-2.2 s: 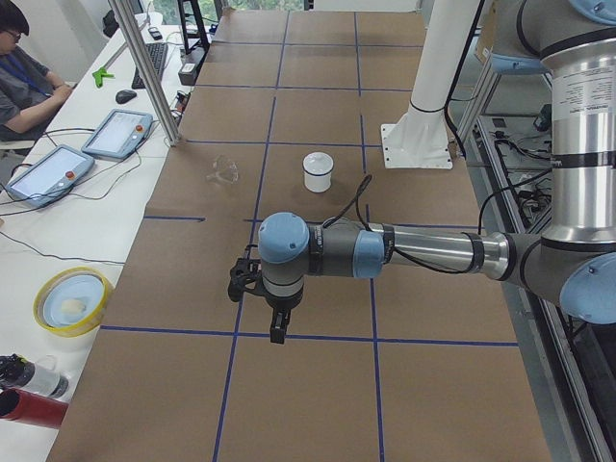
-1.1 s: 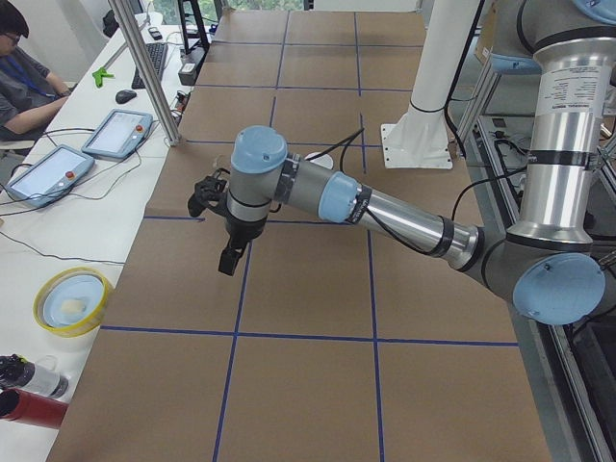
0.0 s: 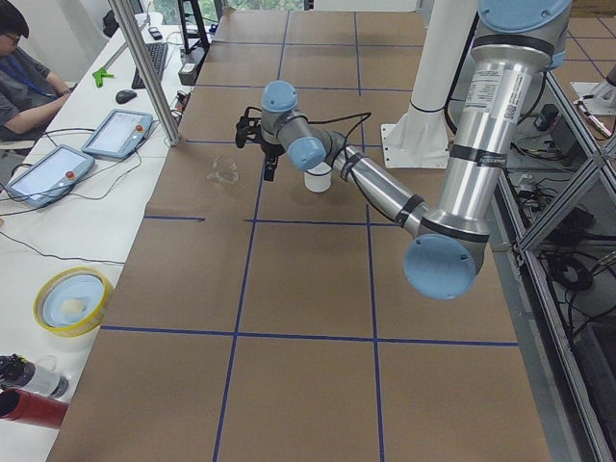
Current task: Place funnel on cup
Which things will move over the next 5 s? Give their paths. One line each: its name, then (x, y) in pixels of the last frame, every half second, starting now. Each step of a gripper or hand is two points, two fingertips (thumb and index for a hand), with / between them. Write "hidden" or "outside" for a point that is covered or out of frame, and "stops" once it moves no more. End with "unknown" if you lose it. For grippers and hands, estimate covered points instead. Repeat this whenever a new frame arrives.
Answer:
white round lid: (318, 163) (318, 163) (318, 163) (318, 163) (318, 159) (319, 151) (321, 168) (324, 185) (326, 194) (328, 204) (330, 213)
seated person's hand: (66, 94)/(72, 94) (66, 93)/(71, 93) (65, 93)/(71, 93) (65, 94)/(70, 94) (64, 94)/(69, 94) (64, 94)/(69, 94) (54, 78)/(61, 81) (45, 63)/(52, 69) (40, 61)/(40, 65) (35, 58)/(29, 61) (31, 56)/(17, 58)
robot's left gripper: (269, 180)/(274, 156) (298, 164)/(298, 145) (314, 164)/(312, 146) (317, 165)/(315, 148) (318, 163)/(317, 156) (318, 151)/(318, 144) (319, 151)/(320, 143) (322, 183)/(323, 176) (326, 208)/(328, 201) stops

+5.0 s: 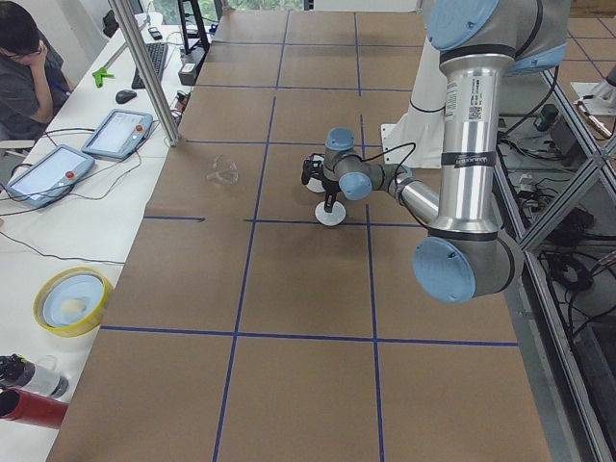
clear glass funnel: (223, 171) (223, 171) (223, 171) (223, 171) (223, 171) (223, 171) (223, 171) (219, 152) (225, 128) (261, 122) (298, 116)
seated person's hand: (31, 56)/(17, 58) (32, 52)/(22, 54) (34, 49)/(26, 51) (36, 45)/(31, 47) (32, 46)/(27, 48) (28, 46)/(22, 49) stops
robot's left gripper: (328, 212)/(331, 204) (325, 205)/(329, 185) (294, 169)/(287, 147) (260, 159)/(246, 139) (240, 166)/(223, 148) (228, 166)/(211, 151) (217, 164)/(212, 159) (207, 151)/(206, 150) (212, 107)/(211, 106) (254, 81)/(253, 80) (296, 102)/(295, 101)

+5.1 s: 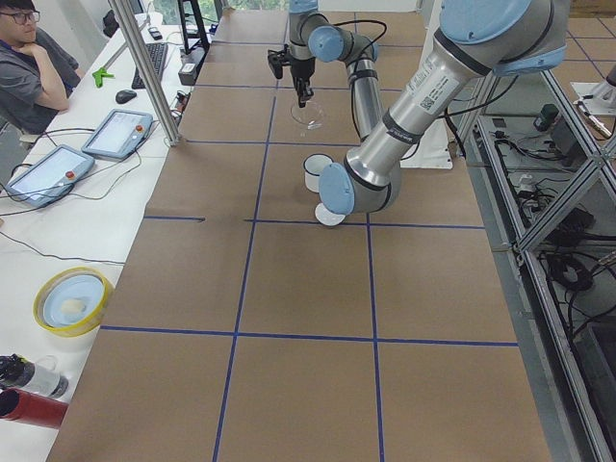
clear glass funnel: (307, 115) (312, 133) (317, 151) (318, 157) (318, 159) (319, 162) hidden hidden hidden hidden (319, 162)
robot's left gripper: (303, 109)/(302, 108) (315, 128)/(315, 127) (315, 145)/(315, 144) (318, 153)/(318, 152) (319, 154)/(319, 153) (320, 156)/(318, 149) (311, 155)/(311, 138) (269, 198)/(278, 177) (243, 291)/(260, 263) (260, 373)/(275, 336) (271, 373)/(275, 332)

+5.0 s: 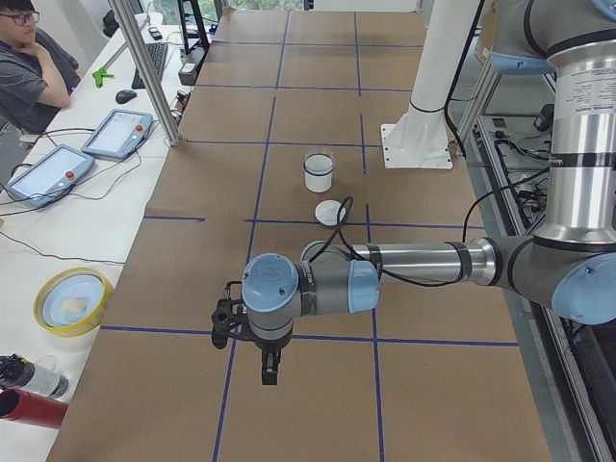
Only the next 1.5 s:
robot's left gripper: (271, 374)/(275, 333) (268, 354)/(272, 316) (268, 352)/(273, 314) (265, 345)/(271, 308)

